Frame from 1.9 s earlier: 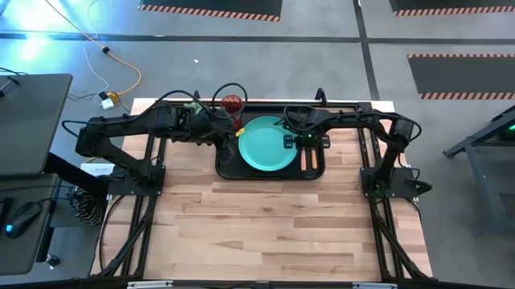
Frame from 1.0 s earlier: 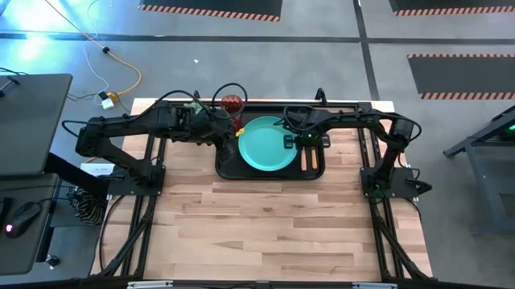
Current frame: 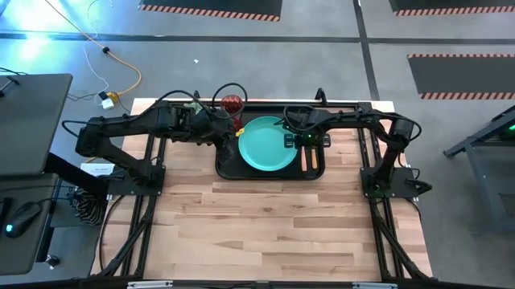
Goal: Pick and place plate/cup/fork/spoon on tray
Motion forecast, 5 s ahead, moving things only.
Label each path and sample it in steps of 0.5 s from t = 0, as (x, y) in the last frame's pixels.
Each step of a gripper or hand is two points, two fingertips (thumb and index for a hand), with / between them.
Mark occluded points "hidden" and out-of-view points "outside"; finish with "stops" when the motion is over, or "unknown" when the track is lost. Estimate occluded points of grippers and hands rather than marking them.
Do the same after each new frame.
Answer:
robot's left gripper: (232, 134)/(233, 135) (232, 134)/(233, 135) (232, 134)/(233, 135) (232, 134)/(233, 135) (232, 134)/(233, 135) (232, 134)/(233, 136) (232, 134)/(233, 135) (232, 134)/(233, 135) (230, 132)/(231, 134) (224, 137)/(225, 139) (212, 143)/(212, 145)
robot's right gripper: (301, 148)/(305, 148) (302, 150)/(306, 150) (302, 149)/(307, 149) (303, 150)/(304, 150) (303, 149)/(304, 149) (301, 150)/(305, 150) (298, 149)/(305, 149) (303, 150)/(310, 150) (299, 141)/(305, 141) (271, 138)/(275, 133) (265, 131)/(267, 125)

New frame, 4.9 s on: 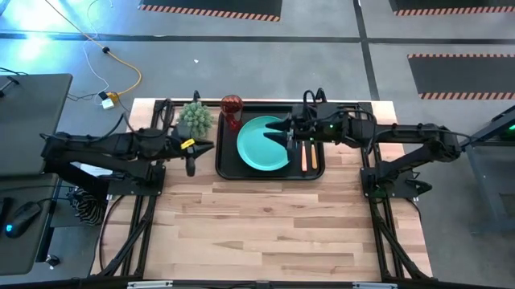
robot's left gripper: (215, 142)/(216, 144) (201, 145)/(202, 147) (201, 153)/(201, 155) (205, 159)/(205, 160) stops
robot's right gripper: (265, 133)/(266, 127) (266, 126)/(268, 121) (265, 124)/(267, 118) (274, 123)/(275, 117) (317, 124)/(317, 117) (323, 140)/(324, 134) (321, 155)/(321, 151) (320, 160)/(321, 155) stops

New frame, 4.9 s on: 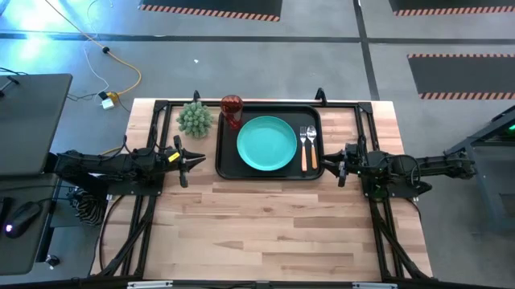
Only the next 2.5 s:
human hand: outside outside outside (0, 234)/(6, 228) (1, 230)/(14, 221) (1, 227)/(18, 216)

